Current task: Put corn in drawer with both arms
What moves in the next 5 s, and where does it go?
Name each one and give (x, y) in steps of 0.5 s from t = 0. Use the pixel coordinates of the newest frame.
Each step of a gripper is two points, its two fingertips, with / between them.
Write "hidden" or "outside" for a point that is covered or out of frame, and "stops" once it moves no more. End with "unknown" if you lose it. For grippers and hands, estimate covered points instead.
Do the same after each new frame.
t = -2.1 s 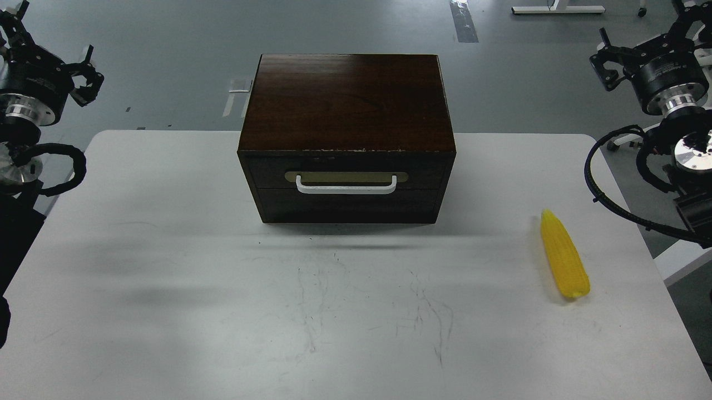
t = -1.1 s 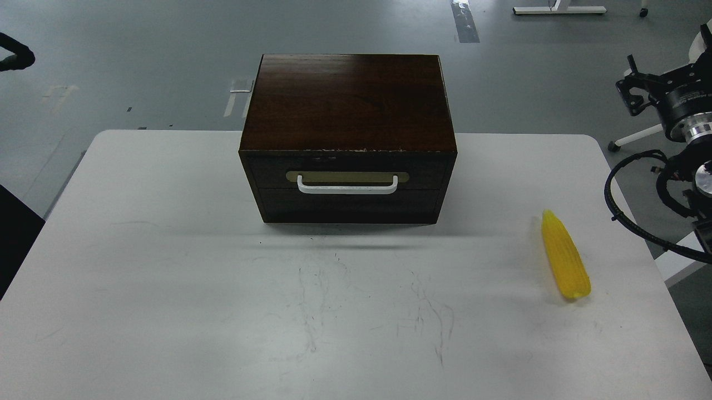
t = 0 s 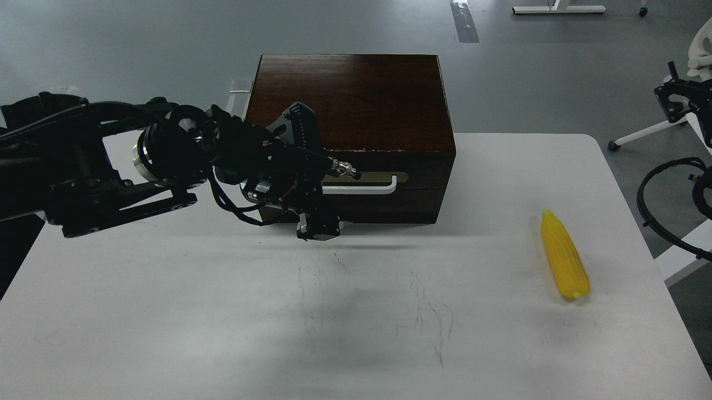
dark wooden drawer with white handle: (347, 162) (347, 162) (347, 162) (347, 165) (348, 176) (347, 191) stops
robot's left gripper: (353, 220)/(345, 175) (333, 225)/(326, 184) (336, 217)/(329, 176) (347, 224)/(343, 193) (360, 249)/(359, 217) (367, 270)/(369, 236) (369, 277)/(372, 234) (445, 95)/(413, 91) outside outside outside
robot's right gripper: outside/(679, 64) outside/(680, 63) outside/(684, 69) outside/(685, 70) outside/(689, 72) outside/(689, 72) outside/(688, 72) outside/(698, 86) outside/(673, 43) (531, 138)/(567, 157) (545, 229)/(585, 234)

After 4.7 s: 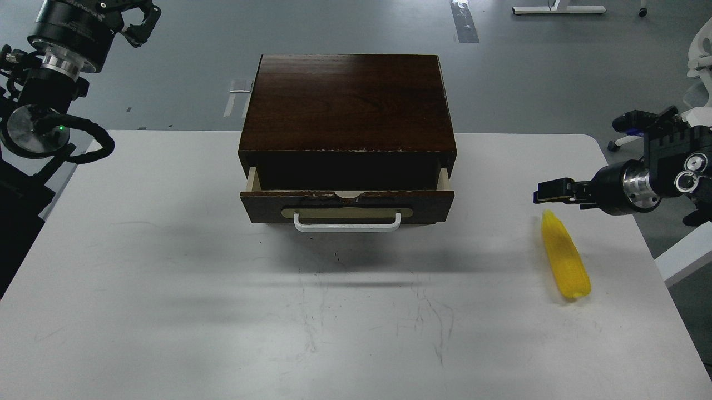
yellow corn cob: (565, 256) (567, 256) (528, 227) (425, 156) (353, 121) (365, 163) (381, 165) (395, 161) stops
robot's left gripper: outside outside outside outside outside outside outside outside outside/(86, 7) (40, 2)/(103, 42) (54, 15)/(113, 53)
robot's right gripper: (540, 199)/(583, 206) (558, 245)/(587, 248) (564, 242)/(564, 242) (474, 108)/(474, 108) (350, 120)/(350, 120) (381, 162)/(381, 159) (388, 180)/(390, 144) (384, 180)/(391, 122) (371, 37)/(415, 23) outside outside

